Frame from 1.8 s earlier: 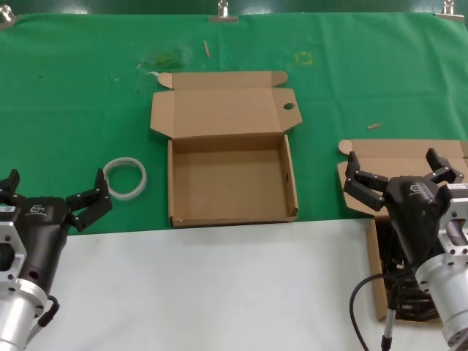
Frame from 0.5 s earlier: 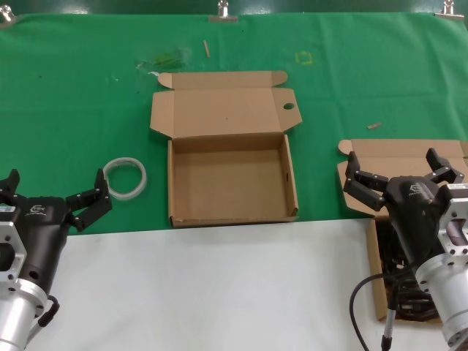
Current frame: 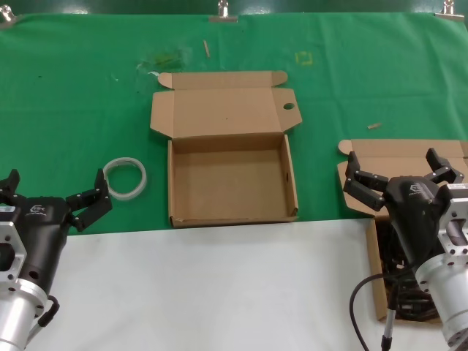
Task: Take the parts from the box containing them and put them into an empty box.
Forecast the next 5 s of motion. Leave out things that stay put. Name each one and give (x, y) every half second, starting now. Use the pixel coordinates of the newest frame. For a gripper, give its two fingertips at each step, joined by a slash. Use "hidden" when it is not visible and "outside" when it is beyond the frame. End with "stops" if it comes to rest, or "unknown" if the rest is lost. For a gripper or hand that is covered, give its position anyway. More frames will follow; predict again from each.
robot's right gripper: (354, 154)/(429, 152) (354, 154)/(429, 152) (354, 154)/(429, 152) (354, 154)/(429, 152) (354, 157)/(429, 156) (374, 209)/(452, 224) (416, 253)/outside (423, 263)/outside (454, 270)/outside (455, 268)/outside (450, 266)/outside

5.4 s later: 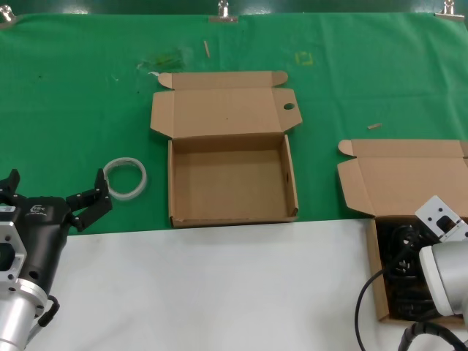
bundled black power cord: (420, 245) (420, 244) (419, 234) (395, 203) (340, 156) (275, 119) (173, 120) (99, 120) (134, 117) (163, 123) (185, 130)
robot's right gripper: (447, 262)/outside (450, 260)/outside (450, 250)/(462, 240) (445, 230)/(451, 225) (393, 175)/(397, 170) (281, 111)/(284, 108) (119, 97)/(123, 94) (104, 133)/(108, 130) (143, 124)/(147, 121) (169, 133)/(173, 130) (194, 140)/(198, 138)

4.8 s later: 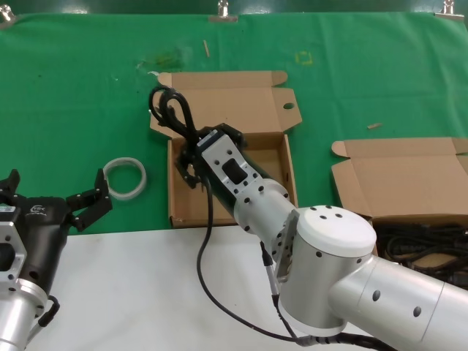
bundled black power cord: (180, 128) (194, 133) (271, 137) (348, 142) (236, 120) (171, 128) (168, 135) (176, 138) (186, 160) (196, 193) (201, 206)
robot's right gripper: (188, 137)/(192, 134) (207, 143)/(211, 141) (339, 161)/(343, 159) (386, 159)/(390, 156) (240, 123)/(243, 120) (168, 139)/(171, 136) (173, 146)/(177, 143) (184, 149)/(188, 147) (186, 151)/(190, 148) (183, 153)/(194, 146) (175, 162)/(205, 140)

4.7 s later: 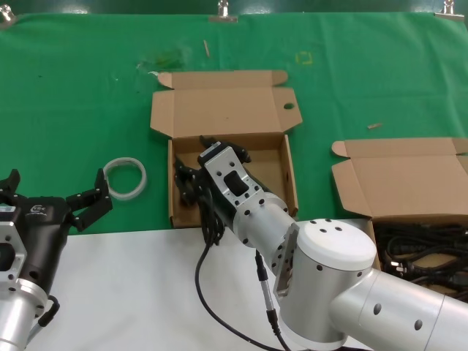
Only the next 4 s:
robot's right gripper: (180, 156)/(198, 144) (172, 164)/(208, 138) (173, 154)/(231, 124) (198, 136)/(268, 113) (243, 126)/(315, 112) (296, 130)/(369, 122) (351, 149)/(426, 143) (358, 152)/(434, 147) (357, 152)/(433, 148)

